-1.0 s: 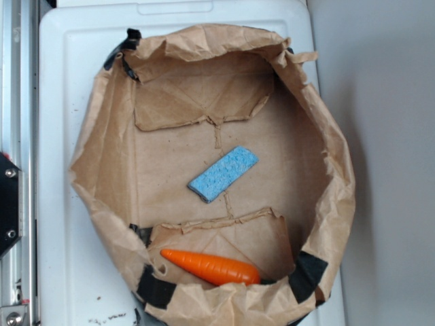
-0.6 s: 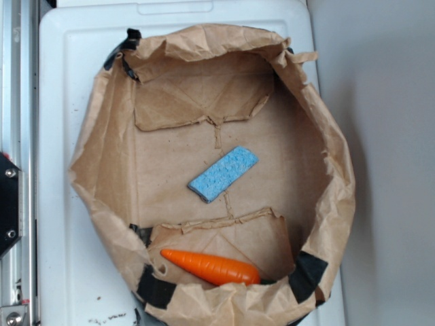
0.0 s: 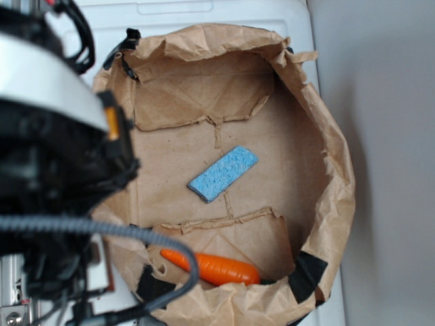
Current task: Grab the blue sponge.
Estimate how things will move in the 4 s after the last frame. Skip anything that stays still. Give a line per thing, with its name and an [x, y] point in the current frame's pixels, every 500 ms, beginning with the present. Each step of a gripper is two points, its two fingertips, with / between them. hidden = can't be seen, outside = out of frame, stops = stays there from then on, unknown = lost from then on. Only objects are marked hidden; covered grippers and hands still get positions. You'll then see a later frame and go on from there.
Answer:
blue sponge: [223, 174] [223, 174] [223, 174] [223, 174] hidden hidden [223, 174] [222, 176] [215, 188]
robot's right gripper: [67, 151]/[82, 254] [118, 142]/[137, 232] [118, 143]/[138, 232] [178, 163]/[201, 233] [198, 163]/[223, 226] [226, 122]/[263, 178] [237, 118]/[271, 169] [223, 145]/[242, 184] [222, 151]/[242, 186]

